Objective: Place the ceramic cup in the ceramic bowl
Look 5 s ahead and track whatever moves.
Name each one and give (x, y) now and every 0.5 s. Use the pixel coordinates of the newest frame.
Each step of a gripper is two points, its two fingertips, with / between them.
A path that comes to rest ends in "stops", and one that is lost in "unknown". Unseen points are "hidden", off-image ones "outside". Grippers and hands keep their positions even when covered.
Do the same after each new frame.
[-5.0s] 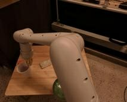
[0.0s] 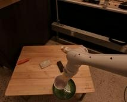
white ceramic cup: (61, 83) (61, 83) (61, 84) (61, 84) (61, 84) (62, 84) (62, 84) (62, 84) stops

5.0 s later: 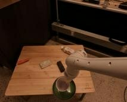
white ceramic cup: (63, 85) (63, 85) (63, 85) (63, 86) (63, 86) (63, 86) (64, 86) (64, 87) stops
robot's right gripper: (66, 81)/(69, 79) (66, 81)/(69, 79) (66, 82)/(69, 80) (65, 82)/(69, 80) (66, 83)/(69, 80) (66, 83)/(69, 80) (66, 83)/(69, 80) (66, 83)/(69, 81) stops

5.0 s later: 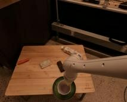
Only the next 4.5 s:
robot's right gripper: (67, 84)/(70, 81) (67, 84)/(70, 81) (67, 84)/(70, 81) (68, 84)/(70, 81) (67, 84)/(70, 81) (67, 84)/(70, 81) (67, 84)/(70, 81) (67, 84)/(70, 81) (67, 84)/(69, 80) (65, 84)/(71, 76)

